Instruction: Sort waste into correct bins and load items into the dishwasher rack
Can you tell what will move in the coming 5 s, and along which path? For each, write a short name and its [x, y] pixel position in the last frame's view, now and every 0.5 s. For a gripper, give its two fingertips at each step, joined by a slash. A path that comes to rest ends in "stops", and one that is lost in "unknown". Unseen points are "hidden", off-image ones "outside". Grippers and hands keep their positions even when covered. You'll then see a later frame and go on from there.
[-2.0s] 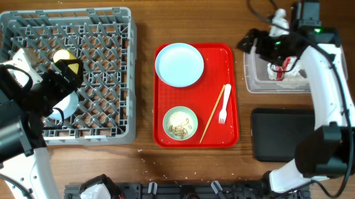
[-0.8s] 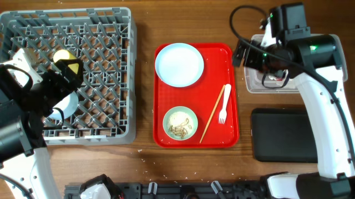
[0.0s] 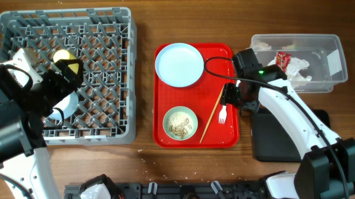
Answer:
green bowl: [180, 123] [180, 123] [180, 123] [180, 123] [180, 123] [180, 123] [182, 124] [183, 125] [191, 124] [222, 115] [291, 113]
robot's right gripper: [224, 101]/[240, 106] [219, 101]/[232, 105] [217, 97]/[234, 101] [201, 103]/[220, 109] [210, 78]/[234, 87] [159, 121]/[174, 117] [161, 136]/[171, 131] [166, 136]/[172, 132] [173, 134]/[173, 134] [208, 108]/[209, 108] [283, 99]/[283, 100]

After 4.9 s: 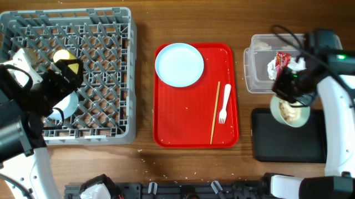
green bowl: [290, 109] [292, 128] [292, 126] [294, 123] [296, 120] [297, 119] [299, 117] [300, 113] [301, 112] [282, 104] [253, 93]
robot's right gripper: [276, 94]/[277, 94] [292, 112]/[292, 113] [299, 114]/[299, 114] [309, 114]/[309, 114] [312, 109]/[312, 109] [312, 110]/[312, 110] [314, 108]/[314, 108] [316, 106]/[316, 106] [317, 105]/[317, 105] [301, 102]/[301, 102] [254, 91]/[254, 91]

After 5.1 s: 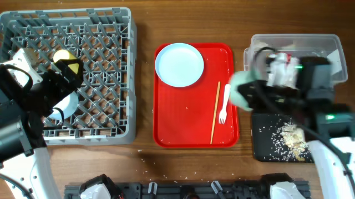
green bowl: [243, 90] [189, 115] [171, 116] [172, 115] [172, 115] [172, 115] [172, 115] [172, 115] [176, 106] [132, 68] [102, 43]
robot's left gripper: [60, 80]/[81, 62] [60, 80]/[81, 62] [60, 80]/[81, 62] [60, 80]/[81, 62] [60, 80]/[81, 62] [127, 95]/[142, 88] [178, 112]/[199, 112] [187, 117]/[193, 117] [191, 110]/[191, 110] [130, 41]/[130, 41] [101, 32]/[101, 32]
robot's right gripper: [238, 87]/[239, 87] [174, 111]/[174, 111] [154, 115]/[174, 114] [219, 65]/[248, 75] [267, 66]/[294, 85] [262, 65]/[289, 84] stops

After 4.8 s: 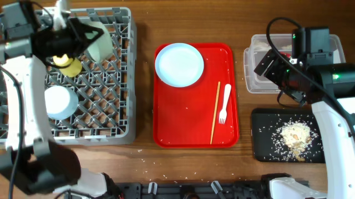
green bowl: [99, 41] [104, 46] [100, 53] [92, 62] [89, 71] [91, 76] [92, 77] [93, 78] [91, 78] [80, 72] [79, 76]
grey dishwasher rack: [65, 76] [65, 76] [65, 76] [57, 81] [49, 87] [47, 90] stops
yellow cup: [68, 63] [68, 63] [68, 63] [60, 68] [52, 74] [49, 77] stops
light blue cup: [59, 103] [59, 103] [59, 103] [49, 107] [33, 111] [24, 112] stops
robot's left gripper: [103, 32]/[103, 32] [107, 38]/[107, 38] [99, 46]/[100, 44] [86, 67]/[91, 58] [62, 64]/[71, 54] [84, 57]/[84, 57] [106, 71]/[123, 65] [106, 79]/[114, 76] [110, 73]/[110, 73] [72, 61]/[72, 61] [75, 65]/[75, 65]

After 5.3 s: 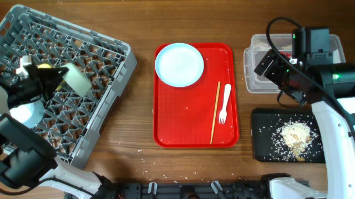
green bowl: [77, 80] [70, 92] [69, 93] [69, 93] [68, 96] [68, 97] [68, 97] [68, 97] [68, 97] [72, 91] [89, 81]
grey dishwasher rack: [47, 90] [47, 90] [47, 90] [47, 90] [47, 90] [47, 90] [47, 90] [47, 90] [47, 90] [47, 87] [62, 80]
yellow cup: [49, 77] [49, 77] [49, 77] hidden [49, 77] hidden hidden [49, 77] [49, 77] [48, 75] [64, 67]
light blue cup: [24, 112] [24, 112] [24, 112] [24, 112] [24, 112] [24, 112] [24, 112] [24, 112] [24, 112] [30, 113] [49, 105]
robot's left gripper: [68, 70]/[68, 70] [61, 95]/[61, 82] [40, 92]/[40, 92] [67, 81]/[67, 81] [57, 99]/[57, 99] [75, 86]/[90, 73] [95, 85]/[112, 84] [104, 93]/[114, 94] [107, 95]/[114, 96] [114, 78]/[115, 78] [133, 64]/[134, 64]

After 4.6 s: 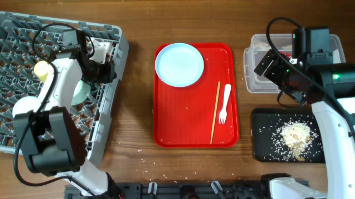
green bowl: [73, 89] [93, 78] [93, 78] [94, 81] stops
grey dishwasher rack: [47, 87] [66, 78] [66, 82] [66, 88] stops
yellow cup: [48, 74] [68, 65] [67, 67] [66, 73] stops
light blue cup: [32, 113] [53, 103] [59, 107] [61, 113] stops
robot's left gripper: [115, 75]/[116, 75] [137, 63]/[138, 63] [130, 53]/[130, 53] [130, 58]/[131, 57] [132, 60]/[133, 59] [127, 62]/[148, 58] [122, 58]/[135, 56] [146, 87]/[146, 87] [142, 93]/[155, 90] [162, 99]/[174, 102] [175, 80]/[185, 86]

